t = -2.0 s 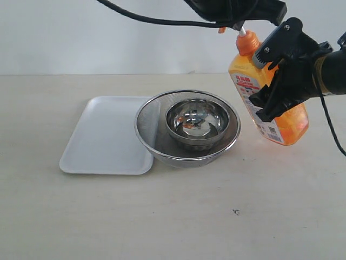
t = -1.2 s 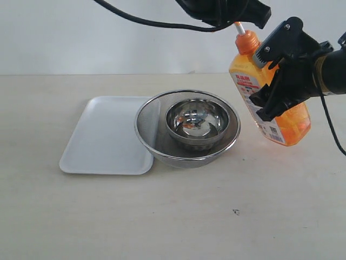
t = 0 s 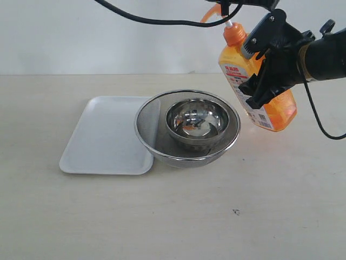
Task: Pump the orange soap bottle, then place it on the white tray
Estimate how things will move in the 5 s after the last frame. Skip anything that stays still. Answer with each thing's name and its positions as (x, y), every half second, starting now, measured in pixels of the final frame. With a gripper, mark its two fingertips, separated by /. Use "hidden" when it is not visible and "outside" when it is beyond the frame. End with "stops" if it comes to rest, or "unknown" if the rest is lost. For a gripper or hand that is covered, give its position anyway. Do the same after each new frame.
orange soap pump bottle: (255, 76) (255, 76) (254, 76) (253, 76) (251, 77) (250, 79) (250, 80) (250, 81) (251, 84) (246, 89) (247, 89)
steel mesh strainer: (187, 128) (187, 128) (187, 128) (187, 128) (187, 128) (187, 128) (187, 128) (187, 128) (187, 128) (180, 132) (180, 132)
small steel bowl: (197, 123) (197, 123) (197, 123) (197, 123) (197, 123) (197, 123) (197, 123) (197, 123) (197, 123) (189, 126) (189, 126)
robot's left gripper: outside outside outside outside outside outside/(223, 0) (218, 3)/(220, 5) (218, 4)/(220, 5) (218, 5)/(220, 6) (219, 5)/(221, 6) (218, 13)/(220, 15)
robot's right gripper: (241, 87)/(261, 64) (241, 87)/(261, 64) (240, 87)/(260, 64) (239, 88)/(259, 65) (238, 88)/(258, 65) (236, 89)/(256, 66) (236, 91)/(255, 68) (236, 91)/(255, 68) (237, 94)/(257, 72) (232, 101)/(251, 80) (233, 101)/(252, 79)

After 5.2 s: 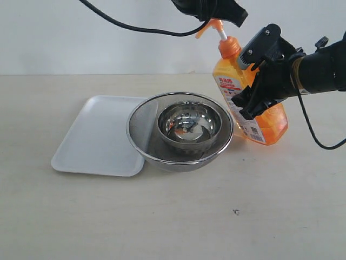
orange soap pump bottle: (247, 89) (249, 90) (252, 91) (252, 91) (252, 91) (252, 91) (248, 90) (247, 90) (250, 91) (252, 92) (257, 93)
robot's left gripper: (218, 14)/(220, 16) (219, 20)/(221, 21) (218, 22)/(220, 23) (218, 22)/(220, 23) (218, 22)/(220, 23) (218, 22)/(220, 23) outside (213, 10)/(215, 11) (212, 16)/(214, 17) (215, 25)/(218, 26) (216, 30)/(218, 31)

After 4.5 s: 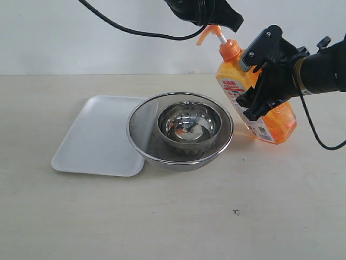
orange soap pump bottle: (252, 92) (257, 93) (260, 95) (249, 94) (255, 81) (263, 62) (256, 29) (213, 9) (125, 20) (63, 61) (78, 81)
robot's left gripper: (215, 25)/(218, 26) (216, 30)/(218, 31) (214, 37)/(215, 38) (218, 24)/(220, 26) outside outside outside stops
robot's right gripper: (237, 101)/(255, 79) (238, 101)/(257, 79) (242, 103)/(260, 80) (231, 100)/(251, 79) (236, 92)/(256, 71) (247, 63)/(270, 40) (238, 23)/outside outside outside (49, 60)/(75, 41) (63, 87)/(87, 69)

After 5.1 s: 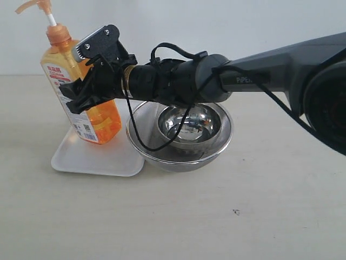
orange soap pump bottle: (79, 83) (89, 87) (92, 88) stops
robot's left gripper: outside outside outside outside outside outside outside (21, 77)/(24, 77) (52, 68)/(53, 68) (46, 64)/(47, 64) (65, 85)/(66, 85)
robot's right gripper: (63, 87)/(88, 69) (66, 85)/(95, 67) (54, 69)/(92, 49) (68, 28)/(112, 13) (64, 70)/(107, 42) (124, 52)/(129, 49) (127, 45)/(128, 44) (179, 42)/(179, 42) (155, 47)/(155, 47) (141, 64)/(141, 64) (129, 63)/(129, 63)

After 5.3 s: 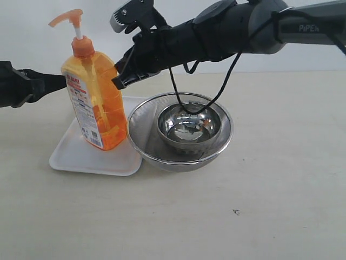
robot's left gripper: (64, 81)/(66, 81) (61, 64)/(62, 64) (68, 80)/(69, 80) (68, 72)/(69, 72) (59, 71)/(61, 71) (42, 84)/(44, 85) (28, 70)/(30, 71) outside outside stops
robot's right gripper: (120, 67)/(120, 67) (111, 74)/(111, 74) (106, 78)/(106, 78) (104, 80)/(104, 80) (114, 63)/(114, 63) (150, 40)/(150, 40) (187, 22)/(187, 22) (214, 10)/(214, 10) (222, 11)/(222, 11) (221, 8)/(221, 8) outside

